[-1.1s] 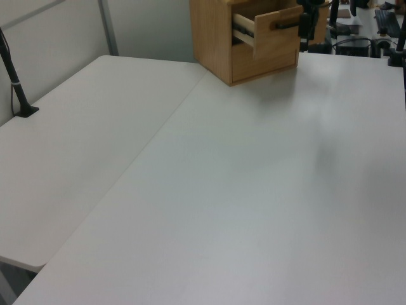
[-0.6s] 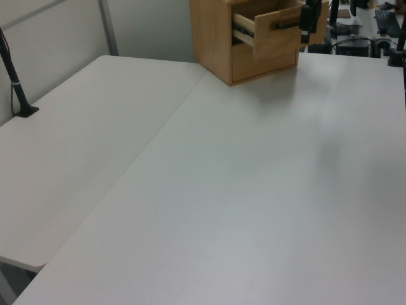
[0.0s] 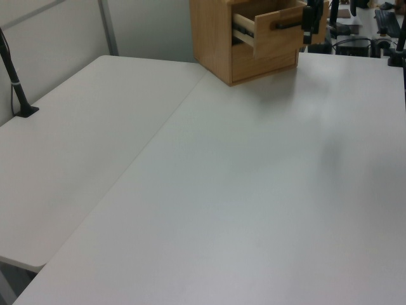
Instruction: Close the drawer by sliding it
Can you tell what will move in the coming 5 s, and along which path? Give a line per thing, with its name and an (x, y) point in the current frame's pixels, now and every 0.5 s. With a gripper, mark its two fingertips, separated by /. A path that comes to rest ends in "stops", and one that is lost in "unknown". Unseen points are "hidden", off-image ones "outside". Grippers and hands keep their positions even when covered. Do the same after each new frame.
wooden drawer with black handle: (280, 27) (280, 27) (280, 27) (280, 27) (276, 25) (269, 21) (264, 19) stops
gripper: (314, 34)/(307, 44) (316, 39)/(310, 46) (311, 46)/(305, 49) (295, 50)/(294, 50) (279, 40)/(277, 41) (269, 32)/(268, 32) (264, 25)/(262, 25) (263, 22)/(261, 23) (273, 17)/(268, 18) (311, 17)/(304, 21) (312, 25)/(302, 33)

